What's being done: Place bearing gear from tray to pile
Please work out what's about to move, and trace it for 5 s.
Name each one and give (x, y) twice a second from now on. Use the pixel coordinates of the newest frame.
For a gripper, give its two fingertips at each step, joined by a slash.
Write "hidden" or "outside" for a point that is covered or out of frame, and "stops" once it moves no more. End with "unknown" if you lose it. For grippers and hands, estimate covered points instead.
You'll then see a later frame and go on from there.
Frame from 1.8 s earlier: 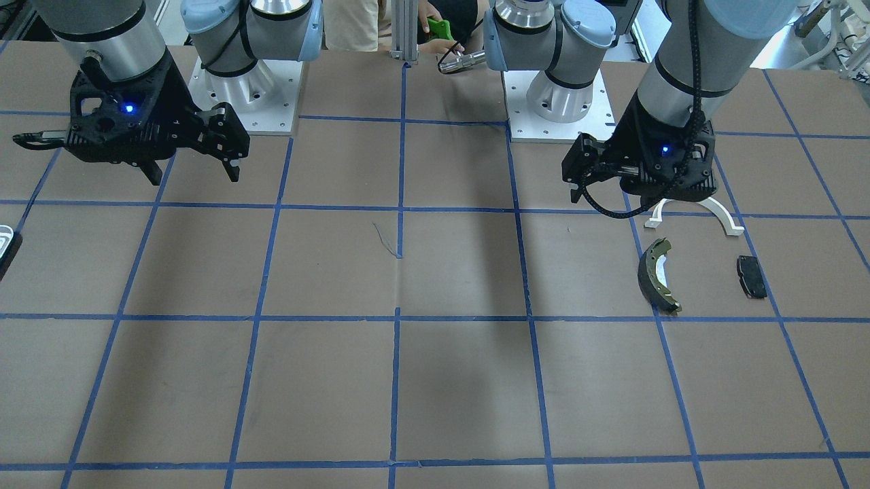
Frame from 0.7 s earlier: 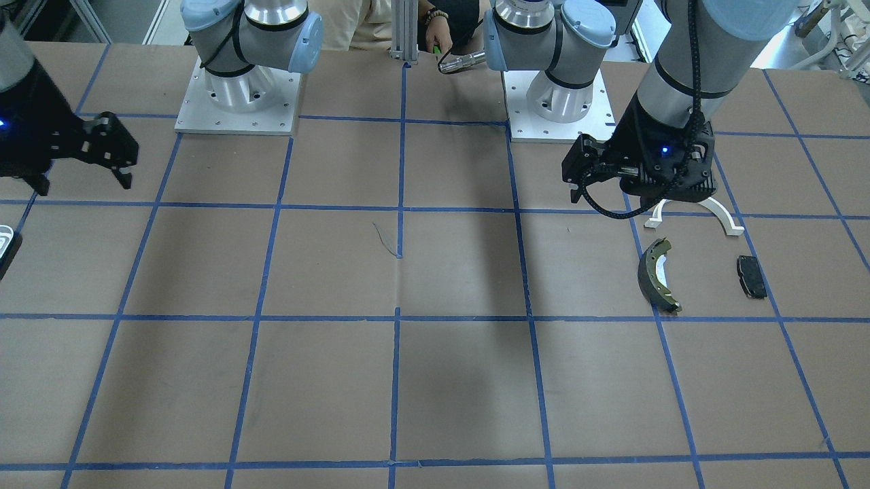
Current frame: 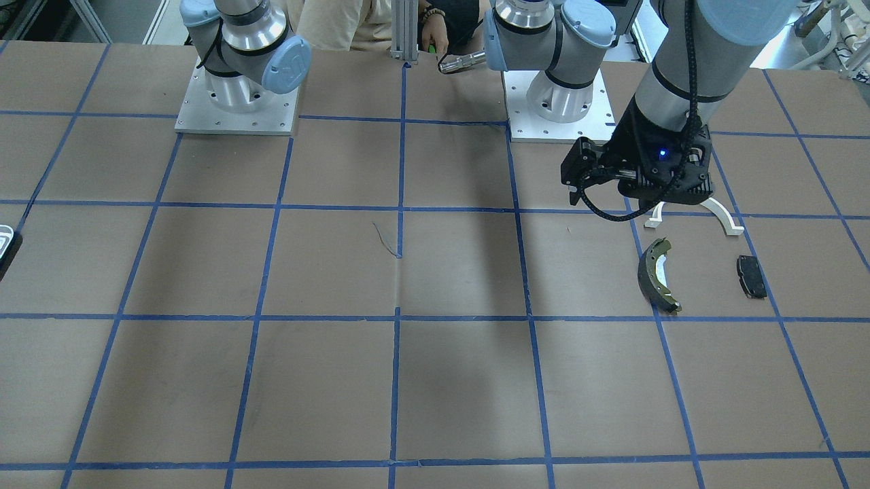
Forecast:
robot's right gripper: outside outside outside outside outside outside outside outside (50, 305)/(31, 307) (282, 312)/(267, 314) (410, 297)/(398, 299)

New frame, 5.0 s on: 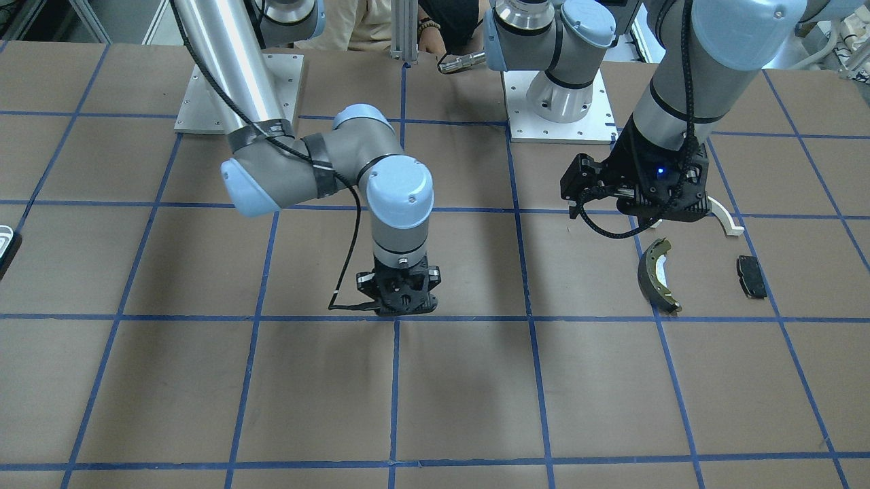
robot's left gripper: (634, 222)/(573, 215) (634, 226)/(572, 219) (618, 241)/(559, 235) (537, 260)/(481, 254) (480, 281)/(430, 273) (461, 290)/(415, 280) (453, 292)/(417, 284) (447, 292)/(424, 287) (442, 296)/(430, 294) (493, 305)/(480, 304) (626, 310)/(612, 307)
robot's right gripper: (403, 301)/(390, 302) (435, 284)/(417, 285) (358, 308)/(308, 318) (193, 307)/(133, 334) (39, 283)/outside outside outside outside outside outside outside

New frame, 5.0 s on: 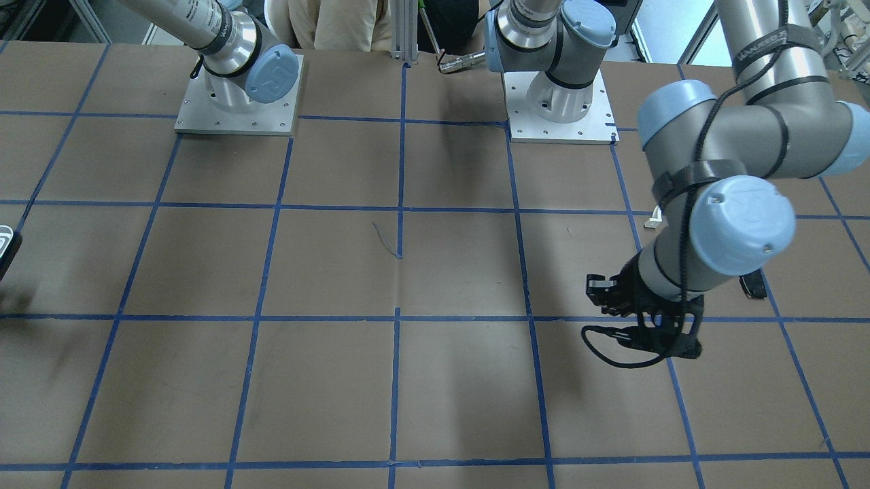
robot's left gripper: (617, 310)/(602, 307) (699, 295)/(685, 293) (733, 285)/(721, 283) (711, 282)/(700, 281) (699, 279)/(688, 277) (706, 280)/(685, 278) (750, 284)/(703, 279) (750, 286)/(694, 284) (622, 294)/(565, 293) (513, 303)/(458, 300) (472, 294)/(423, 291)
robot's right gripper: outside outside outside (75, 336)/(62, 343) (289, 326)/(278, 329) (422, 277)/(412, 278) (443, 274)/(429, 275) (381, 294)/(327, 293) (284, 233)/(216, 232) (252, 163)/(181, 165) (236, 195)/(164, 196)

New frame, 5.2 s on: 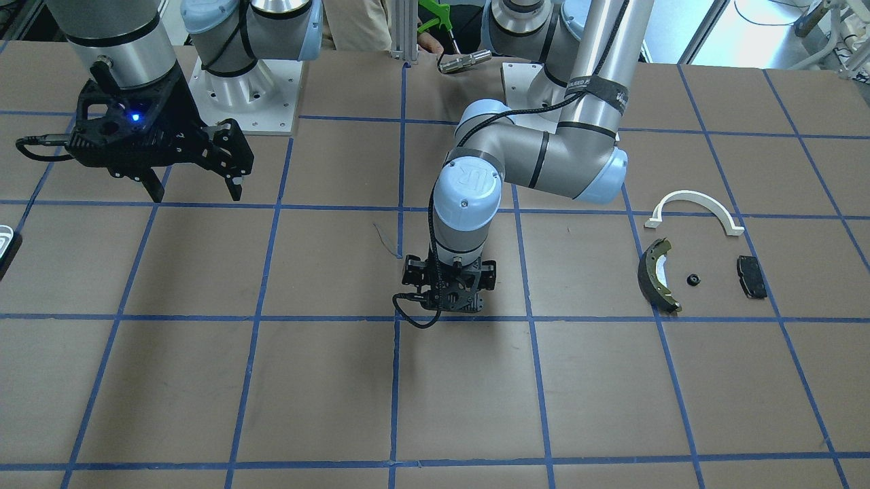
robot's left gripper: (464, 291)/(417, 287) (459, 289)/(419, 285) (454, 289)/(424, 287) (446, 290)/(431, 288) (448, 294)/(438, 293) (539, 321)/(529, 320) (686, 322)/(676, 321) (732, 301)/(723, 301) (727, 296)/(719, 295) (708, 287)/(700, 286) (709, 285)/(701, 283)

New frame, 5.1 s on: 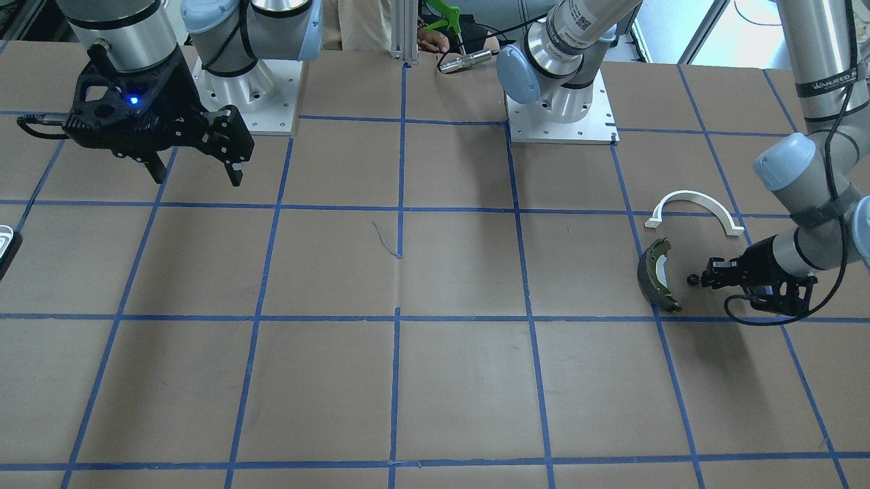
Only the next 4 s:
robot's left gripper: (710, 284)/(702, 283) (713, 280)/(705, 279) (726, 282)/(703, 278) (761, 274)/(717, 269) (771, 276)/(714, 271) (695, 257)/(632, 252) (618, 228)/(556, 219) (620, 205)/(558, 197) (621, 201)/(560, 194)

